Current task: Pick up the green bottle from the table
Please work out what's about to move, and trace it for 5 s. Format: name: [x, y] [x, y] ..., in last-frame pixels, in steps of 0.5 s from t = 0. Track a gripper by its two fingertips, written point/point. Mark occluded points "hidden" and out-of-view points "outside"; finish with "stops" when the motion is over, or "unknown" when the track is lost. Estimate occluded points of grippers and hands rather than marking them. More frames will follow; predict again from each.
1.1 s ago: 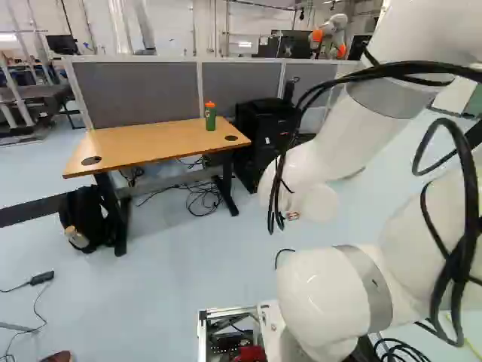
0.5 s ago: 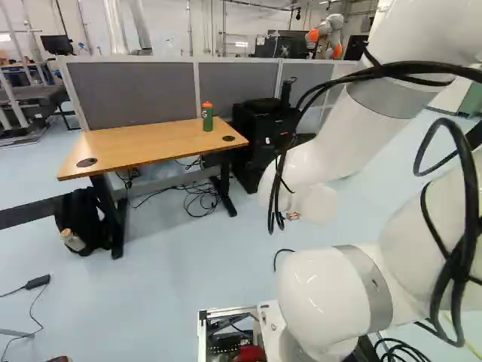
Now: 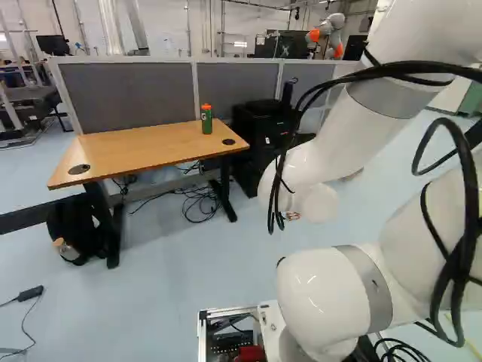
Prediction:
green bottle with orange cap: [206, 119] [212, 124] [223, 127] [234, 132] [246, 137] [246, 144] [246, 149] stops
robot's right gripper: [248, 162]/[280, 161] [248, 162]/[280, 161] [248, 162]/[280, 161] [248, 162]/[280, 161] [248, 162]/[280, 161] [248, 162]/[280, 161] [246, 159]/[278, 158] [240, 155]/[270, 153] [232, 151]/[261, 147] [230, 152]/[257, 148] [228, 149]/[254, 146]

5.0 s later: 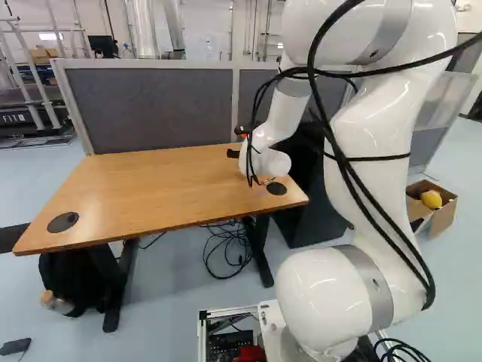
green bottle with orange cap: [246, 149] hidden hidden hidden hidden [249, 144] [253, 142] [257, 141] [260, 143] [264, 149] [267, 161]
robot's right gripper: [228, 149]/[254, 146] [228, 155]/[253, 152] [227, 150]/[252, 147] [231, 148]/[248, 146] [234, 146]/[244, 145] [237, 143]/[249, 142] [241, 140]/[253, 139] [245, 137]/[259, 135] [247, 138]/[260, 136] [250, 146]/[264, 145] [254, 157]/[268, 156]

